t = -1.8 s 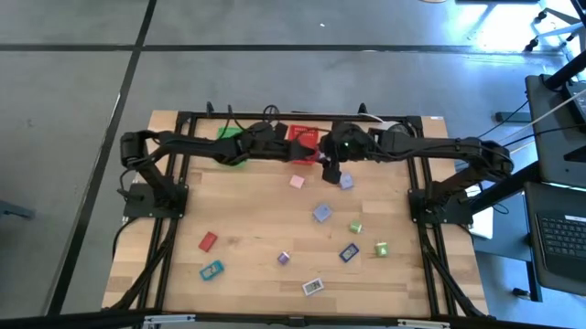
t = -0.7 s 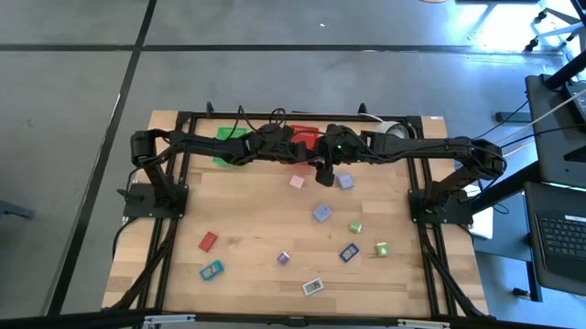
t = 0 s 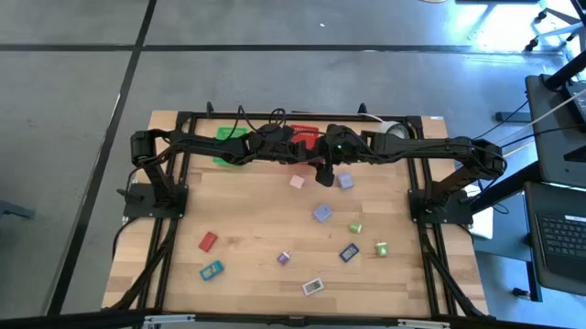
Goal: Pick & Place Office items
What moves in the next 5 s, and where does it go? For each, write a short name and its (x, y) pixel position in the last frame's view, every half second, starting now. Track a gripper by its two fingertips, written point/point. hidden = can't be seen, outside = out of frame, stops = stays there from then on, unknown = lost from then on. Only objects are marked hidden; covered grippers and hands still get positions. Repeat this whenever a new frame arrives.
red block: (313, 155) (315, 154) (314, 143) (307, 125) (285, 123) hidden hidden hidden (224, 149) stops
robot's left gripper: (315, 156)/(318, 155) (314, 152)/(317, 151) (314, 141)/(317, 140) (309, 121)/(311, 121) (290, 118)/(292, 120) (241, 132)/(246, 134) (230, 141)/(236, 142) (222, 133)/(229, 135) (222, 134)/(229, 137) (220, 133)/(231, 136) (234, 119)/(243, 122)
robot's right gripper: (308, 164)/(312, 150) (320, 162)/(325, 144) (352, 145)/(358, 127) (362, 131)/(372, 117) (348, 139)/(359, 130) (347, 152)/(359, 147) (340, 152)/(352, 147) (340, 152)/(352, 147) (340, 152)/(352, 147) (339, 152)/(352, 147) (338, 176)/(349, 171)

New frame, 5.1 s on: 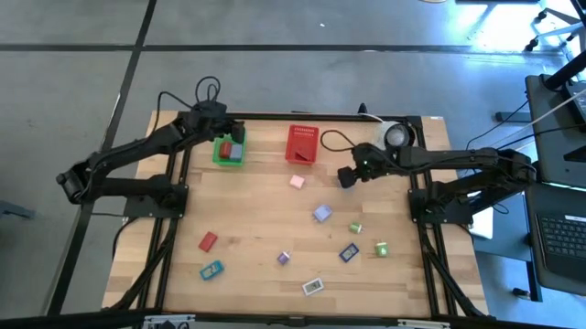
lavender block: (345, 181) hidden hidden hidden (305, 127) (302, 130) (297, 134) (294, 137) stops
robot's left gripper: (235, 119)/(244, 123) (235, 119)/(244, 123) (236, 120)/(245, 124) (237, 121)/(246, 125) (238, 122)/(247, 126) (260, 126)/(265, 134) (273, 120)/(276, 134) (282, 125)/(283, 145) (300, 127)/(300, 145) (303, 128)/(303, 143) (303, 132)/(303, 140)
robot's right gripper: (338, 178)/(350, 174) (340, 185)/(353, 179) (343, 183)/(354, 178) (342, 180)/(348, 178) (307, 144)/(312, 140) (296, 139)/(299, 132) (292, 143)/(293, 135) (288, 145)/(289, 137) stops

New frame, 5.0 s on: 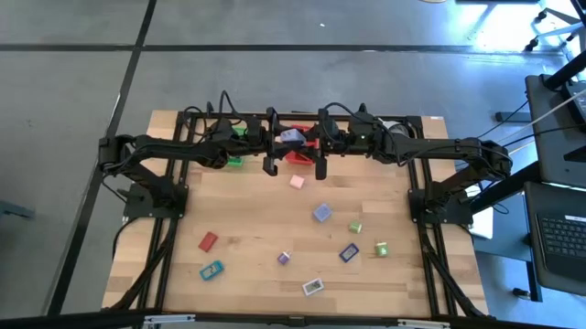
lavender block: (293, 137) (293, 137) (292, 133) (276, 133) (248, 141) (234, 149) (233, 151) stops
robot's left gripper: (303, 132)/(303, 140) (304, 132)/(304, 140) (303, 128)/(304, 136) (284, 127)/(288, 129) (246, 127)/(252, 129) (235, 141)/(241, 143) (233, 146)/(239, 149) (229, 152)/(235, 154) (231, 148)/(239, 151) (243, 132)/(251, 136) (244, 131)/(252, 136)
robot's right gripper: (289, 147)/(290, 139) (289, 147)/(290, 136) (295, 154)/(299, 137) (301, 153)/(307, 137) (303, 154)/(308, 139) (303, 153)/(308, 139) (302, 153)/(307, 139) (302, 153)/(307, 139) (303, 153)/(307, 139) (302, 149)/(310, 138) (297, 177)/(303, 163)

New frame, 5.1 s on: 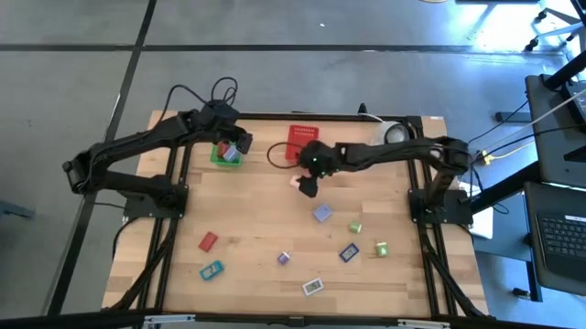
pink block: (297, 182) (297, 182) (297, 181) (299, 175) (305, 124) (308, 121) (303, 126) stops
robot's left gripper: (244, 131)/(252, 136) (244, 132)/(252, 137) (244, 131)/(251, 136) (244, 131)/(251, 136) (244, 128)/(252, 133) (271, 120)/(276, 126) (290, 121)/(296, 127) (298, 123)/(304, 129) stops
robot's right gripper: (296, 182)/(302, 168) (294, 186)/(299, 172) (293, 188)/(298, 176) (292, 183)/(296, 175) (298, 129)/(305, 119) (301, 126)/(309, 114) (297, 133)/(302, 121) (294, 132)/(300, 120) (294, 133)/(300, 121) (294, 135)/(301, 122) (294, 142)/(304, 124)

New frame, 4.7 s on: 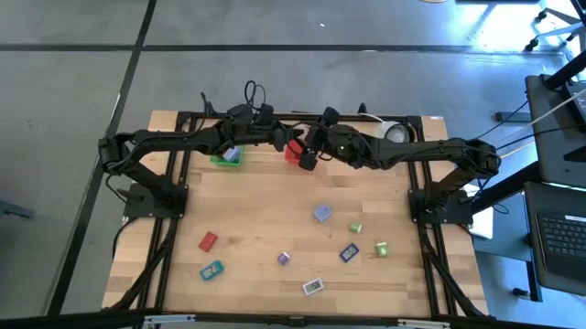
pink block: (300, 130) (298, 125) (297, 122) hidden hidden hidden (224, 143) (224, 143) hidden hidden hidden
lavender block: (322, 213) (322, 213) (322, 213) (322, 213) (322, 213) (322, 213) (322, 213) (322, 213) (322, 213) (322, 209) (320, 190)
robot's left gripper: (301, 129)/(304, 132) (299, 124)/(301, 126) (286, 120)/(289, 121) (230, 129)/(236, 132) (221, 137)/(227, 139) (222, 134)/(231, 137) (235, 125)/(243, 130) (248, 129)/(256, 133) (259, 140)/(267, 144) (265, 154)/(272, 157) (266, 155)/(273, 158)
robot's right gripper: (294, 137)/(302, 121) (299, 147)/(310, 130) (304, 149)/(315, 134) (306, 151)/(317, 135) (308, 144)/(320, 129) (306, 145)/(318, 130) (314, 179)/(322, 164) (326, 208)/(321, 191) (328, 219)/(316, 205) (324, 217)/(315, 207) (325, 211)/(320, 200)

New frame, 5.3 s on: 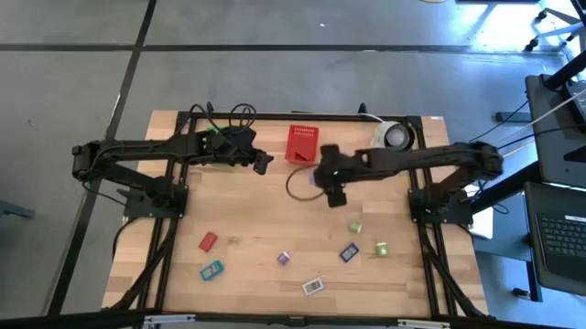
lavender block: (319, 178) (305, 140) (306, 121) (308, 123) (300, 139) (299, 141) (299, 141) (299, 142) (298, 140) (297, 135) hidden
robot's left gripper: (266, 154)/(273, 158) (269, 132)/(277, 135) (274, 119)/(282, 128) (282, 122)/(291, 131) (289, 129)/(297, 134) (296, 137)/(303, 141) (296, 135)/(302, 137) (298, 138)/(301, 139) (298, 137)/(300, 139) (294, 131)/(297, 131) (249, 124)/(255, 126)
robot's right gripper: (317, 184)/(315, 171) (296, 148)/(301, 132) (300, 126)/(307, 113) (302, 129)/(310, 118) (293, 143)/(300, 131) (292, 146)/(299, 134) (294, 147)/(299, 134) (294, 146)/(300, 133) (294, 148)/(302, 131) (318, 165)/(326, 148) (324, 167)/(333, 152)

